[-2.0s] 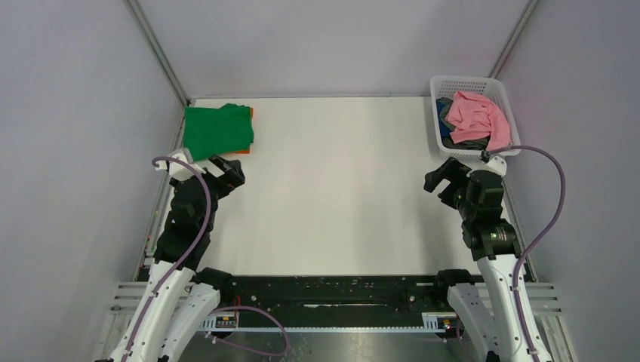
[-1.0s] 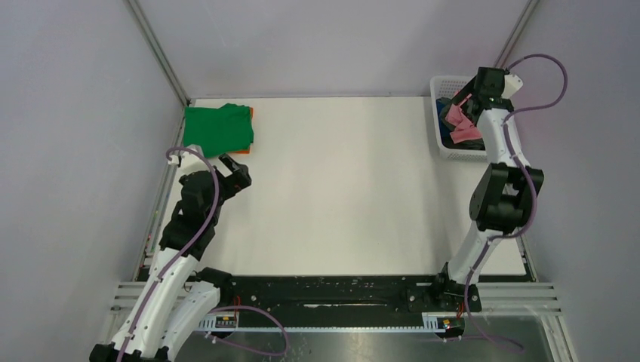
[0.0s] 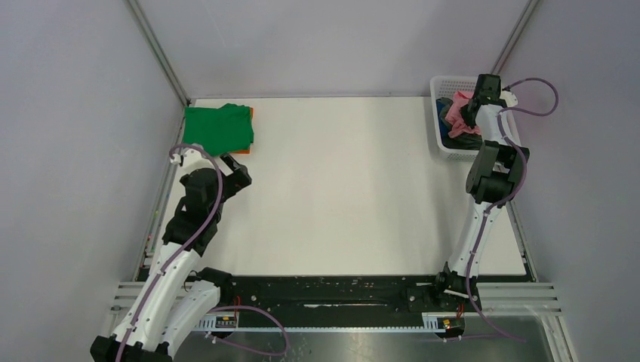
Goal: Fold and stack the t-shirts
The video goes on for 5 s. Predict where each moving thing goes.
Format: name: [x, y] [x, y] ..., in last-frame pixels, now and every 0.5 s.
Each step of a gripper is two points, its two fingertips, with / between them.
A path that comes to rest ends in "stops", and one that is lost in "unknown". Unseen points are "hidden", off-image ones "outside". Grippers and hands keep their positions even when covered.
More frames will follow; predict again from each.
pink t-shirt: [477, 117] [477, 108] [395, 79] [330, 186] [338, 199] [338, 199] [338, 199] [340, 201] [330, 215] [331, 209] [330, 227]
robot's left gripper: [217, 181]/[244, 167] [217, 181]/[243, 166] [220, 180]/[245, 166] [222, 185]/[247, 170] [257, 214]/[281, 201] [273, 232]/[297, 226] [288, 219]/[296, 217] [285, 219]/[286, 219] [271, 208]/[272, 208] [260, 186]/[261, 186] [227, 179]/[228, 180]
robot's right gripper: [465, 118]/[466, 119] [476, 83]/[476, 83] [408, 29]/[409, 29] [365, 158]/[377, 161] [389, 193]/[414, 200] [357, 214]/[383, 210] [346, 220]/[372, 217] [360, 213]/[362, 213] [376, 207]/[376, 207] [375, 200]/[375, 200] [382, 209]/[382, 209]

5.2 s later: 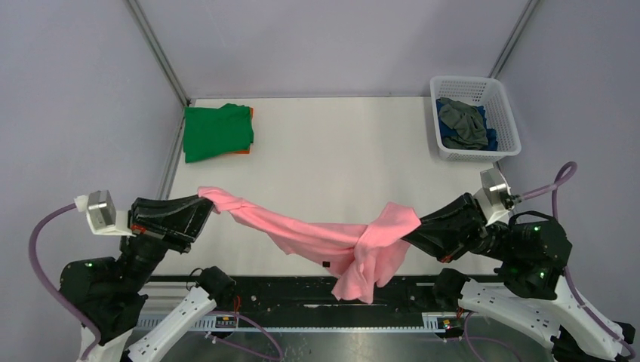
pink t-shirt: [329, 243] [337, 217] [345, 197] [345, 195] [346, 196] [344, 196] [333, 191] [323, 188] [326, 168] [330, 131] [331, 168]
robot's left gripper: [217, 190]/[218, 190] [256, 154]/[257, 153] [256, 172]/[282, 163] [269, 192]/[295, 183] [288, 201]/[307, 195] [285, 190]/[286, 190] [234, 156]/[235, 156] [187, 117]/[187, 117] [236, 49]/[237, 49] [221, 58]/[222, 57] [253, 215]/[256, 213]
robot's right gripper: [393, 227]/[393, 227] [387, 181]/[387, 181] [384, 178]/[411, 183] [348, 201]/[373, 198] [349, 208]/[355, 207] [375, 179]/[375, 179] [429, 158]/[429, 158] [465, 125]/[465, 125] [420, 72]/[420, 72] [440, 66]/[440, 66] [384, 230]/[385, 230]

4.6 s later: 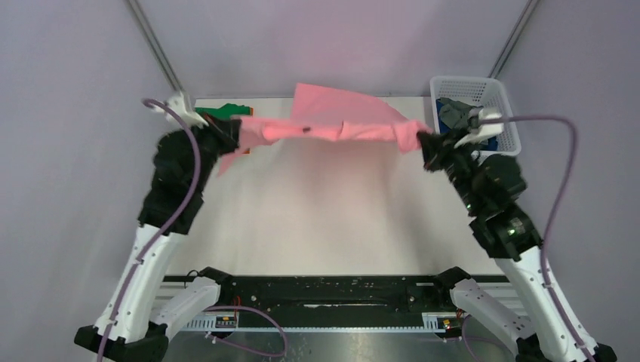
pink t-shirt: [331, 120] [331, 187] [331, 189] [331, 191] [345, 186] [343, 188] [343, 188] [340, 184] [341, 183] [342, 183] [337, 209]
robot's left gripper: [240, 120]/[241, 120] [247, 224]/[258, 217] [250, 216]/[273, 200] [265, 216]/[288, 201] [294, 160]/[316, 147] [284, 167]/[310, 160] [291, 219]/[316, 211] [276, 181]/[299, 169] [278, 179]/[303, 170] [294, 217]/[318, 209] [267, 232]/[294, 223]
robot's right gripper: [418, 131]/[418, 131] [378, 244]/[384, 247] [380, 215]/[403, 221] [347, 234]/[371, 234] [312, 287]/[331, 271] [347, 225]/[371, 222] [350, 209]/[374, 212] [354, 210]/[377, 216] [371, 192]/[396, 200] [372, 198]/[396, 207] [362, 239]/[386, 245]

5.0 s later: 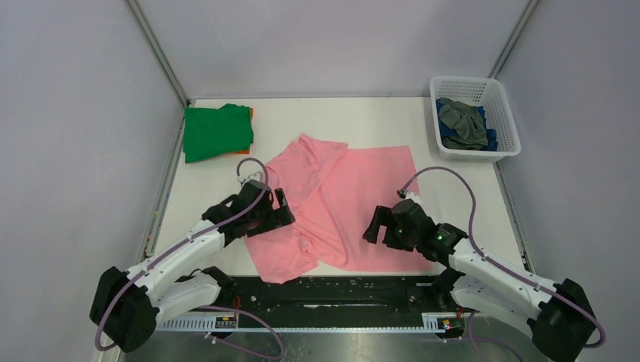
pink t-shirt: [336, 211] [336, 211] [336, 211] [336, 208] [336, 206] [336, 206] [337, 200] [335, 181] stops
robot's left gripper: [267, 226]/[294, 218] [290, 151]/[316, 143] [292, 144]/[314, 134] [277, 146]/[299, 135] [259, 154]/[281, 142] [274, 165]/[299, 154] [289, 190]/[313, 181] [287, 168]/[310, 157] [265, 214]/[291, 203] [257, 252]/[273, 245] [274, 247]/[276, 246]
robot's right gripper: [364, 235]/[389, 240] [374, 158]/[398, 168] [360, 151]/[380, 164] [373, 148]/[390, 164] [381, 148]/[398, 164] [371, 167]/[394, 178] [372, 198]/[395, 208] [374, 166]/[396, 177] [394, 198]/[417, 210] [397, 201]/[420, 213] [397, 202]/[420, 215]

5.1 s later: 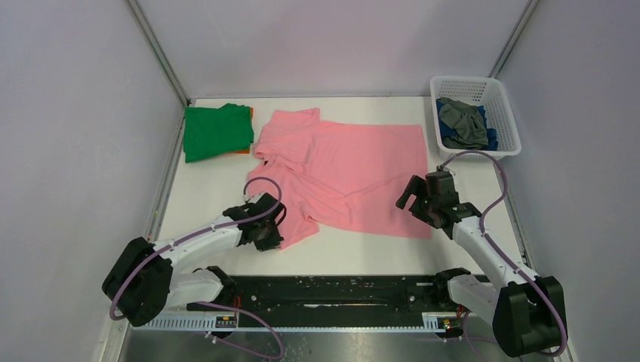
pink t-shirt: [335, 180] [333, 183] [332, 185] [332, 187] [332, 193] [338, 187] [338, 178] [336, 172] [336, 171] [336, 171] [335, 180]
robot's left gripper: [277, 246]/[278, 246] [271, 265]/[272, 264] [272, 268]/[273, 268] [271, 267]/[272, 267] [273, 271]/[274, 270] [296, 224]/[297, 224] [281, 179]/[282, 179] [278, 162]/[279, 161] [270, 153]/[287, 143] [271, 178]/[293, 164] [272, 202]/[293, 189]
robot's right gripper: [397, 202]/[421, 215] [410, 216]/[432, 233] [412, 221]/[429, 237] [418, 231]/[418, 231] [417, 245]/[417, 245] [413, 229]/[413, 229] [418, 208]/[418, 208] [419, 194]/[419, 194] [409, 175]/[430, 189] [375, 180]/[400, 191] [368, 203]/[391, 212]

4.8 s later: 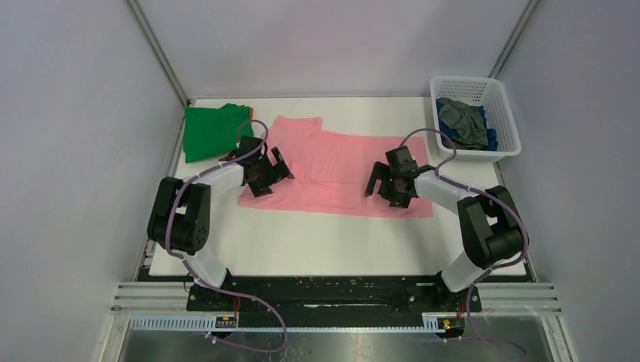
pink t-shirt: [336, 171] [334, 196] [334, 214] stops
robot's left gripper: [272, 191]/[294, 178] [269, 234]/[291, 220] [259, 246]/[282, 231] [258, 171]/[285, 160] [264, 147]/[287, 144] [266, 160]/[284, 158] [277, 161]/[277, 161] [275, 163]/[276, 163] [275, 158]/[275, 158] stops
robot's right gripper: [366, 195]/[390, 204] [374, 225]/[398, 235] [383, 230]/[407, 240] [384, 215]/[410, 223] [382, 216]/[408, 222] [379, 215]/[405, 220] [386, 205]/[412, 213] [383, 171]/[405, 160] [403, 173]/[415, 156] [409, 177]/[419, 164] [410, 175]/[411, 173]

